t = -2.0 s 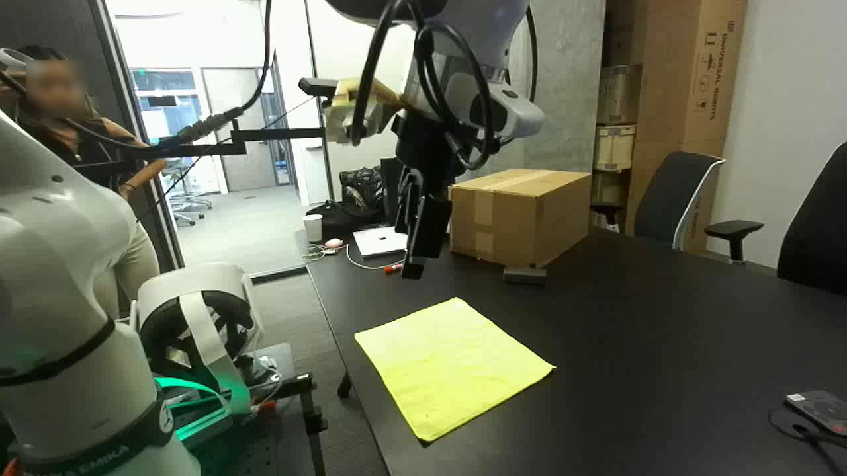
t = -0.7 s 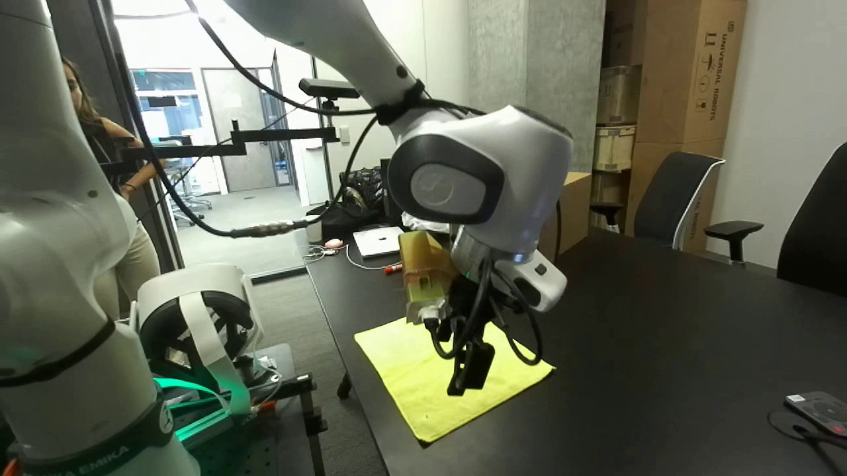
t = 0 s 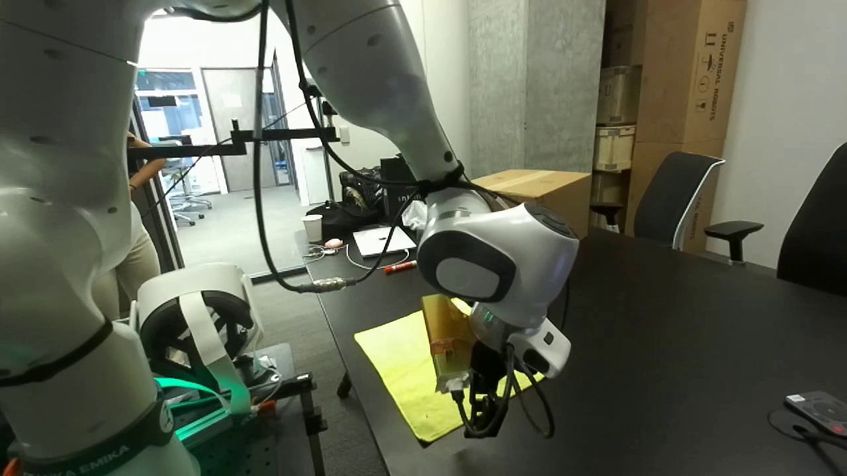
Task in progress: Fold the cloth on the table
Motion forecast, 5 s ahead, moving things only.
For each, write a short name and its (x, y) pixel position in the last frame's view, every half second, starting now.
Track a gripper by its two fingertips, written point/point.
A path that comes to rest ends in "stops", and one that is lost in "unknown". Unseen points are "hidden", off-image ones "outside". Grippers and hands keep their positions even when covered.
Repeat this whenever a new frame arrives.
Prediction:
gripper: (470, 436)/(456, 385) (467, 452)/(454, 402) (462, 455)/(450, 406) (451, 446)/(440, 398) (431, 439)/(421, 393) (417, 432)/(409, 387) (405, 428)/(400, 383) (404, 423)/(402, 377) (413, 434)/(413, 386) (425, 440)/(425, 390) (432, 433)/(432, 383)

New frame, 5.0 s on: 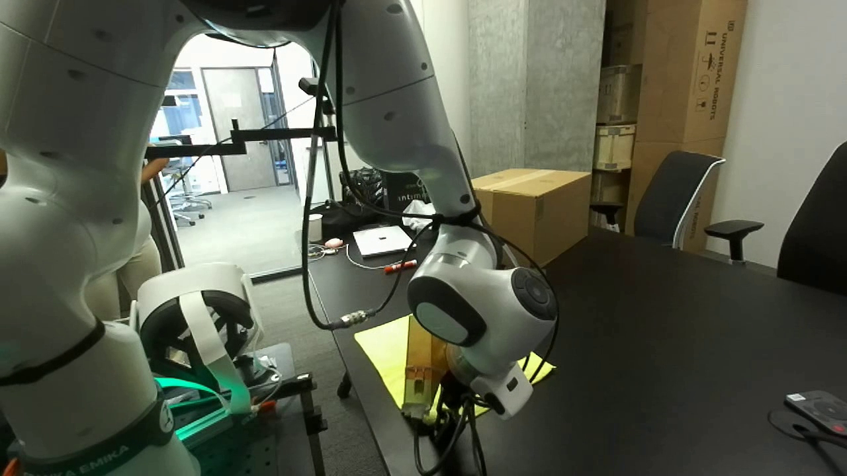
yellow cloth: (450, 365) (450, 365) (450, 365) (450, 365) (450, 365) (451, 364) (455, 357) (460, 351) (462, 349) (466, 346) (471, 345)
gripper: (432, 433)/(432, 383) (423, 425)/(423, 376) (414, 420)/(414, 378) (416, 422)/(417, 383) (414, 410)/(414, 400) (416, 411)/(417, 407) (437, 394)/(437, 390) (463, 362)/(461, 358) (482, 343)/(480, 340) (496, 338)/(494, 335) (516, 337)/(515, 335)

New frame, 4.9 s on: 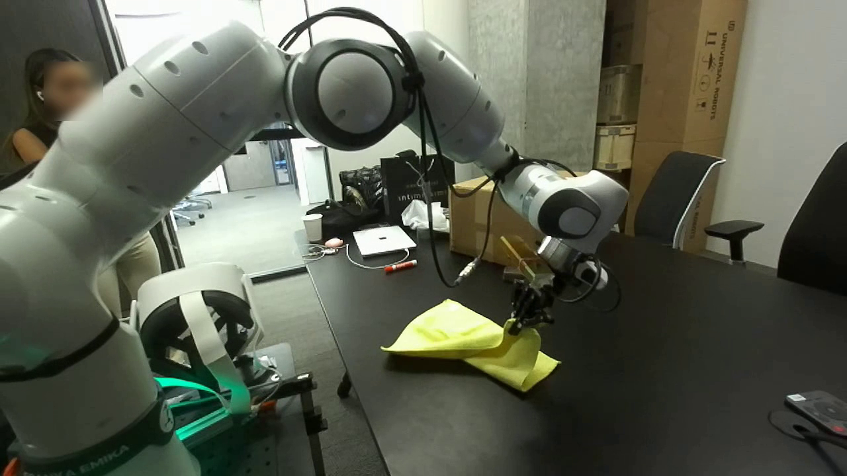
gripper: (513, 337)/(512, 334) (530, 346)/(526, 337) (540, 347)/(526, 322) (510, 347)/(491, 317) (476, 340)/(453, 311) (455, 344)/(426, 320) (430, 364)/(397, 344) (419, 357)/(385, 341) (415, 354)/(379, 340) (421, 354)/(383, 347) (424, 357)/(386, 353)

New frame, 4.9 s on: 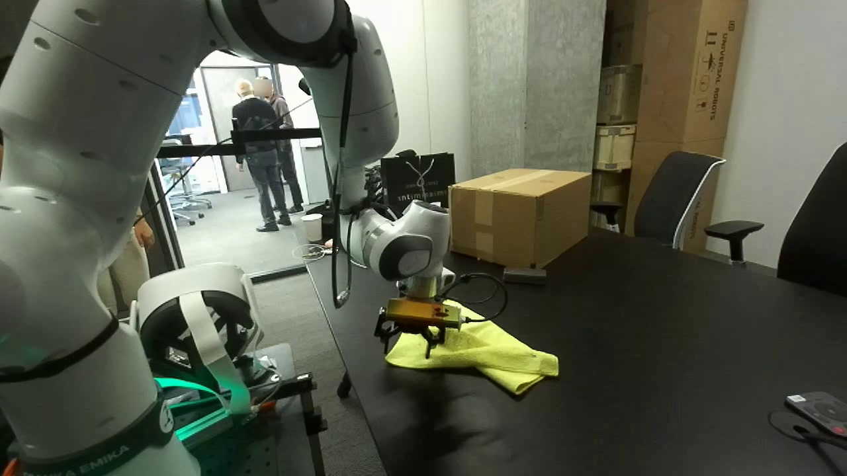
gripper: (425, 356)/(387, 352) (423, 357)/(385, 354) (417, 361)/(380, 357) (415, 368)/(377, 364) (411, 372)/(382, 368) (405, 368)/(398, 367) (414, 349)/(410, 348) (435, 315)/(431, 314) (442, 297)/(438, 297) (443, 288)/(439, 288) (458, 295)/(450, 296)

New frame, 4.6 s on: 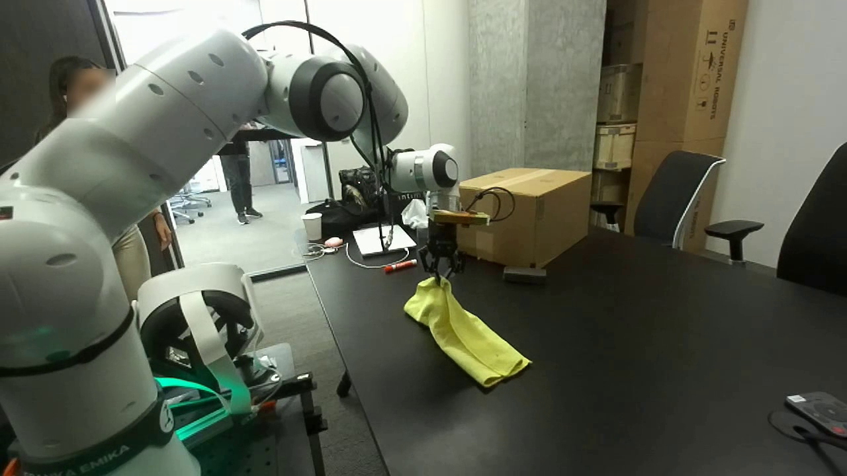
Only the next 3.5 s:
gripper: (444, 288)/(441, 288) (462, 296)/(450, 296) (479, 280)/(450, 281) (514, 286)/(479, 286) (561, 326)/(521, 316) (558, 322)/(521, 302) (537, 311)/(503, 288) (493, 320)/(461, 292)

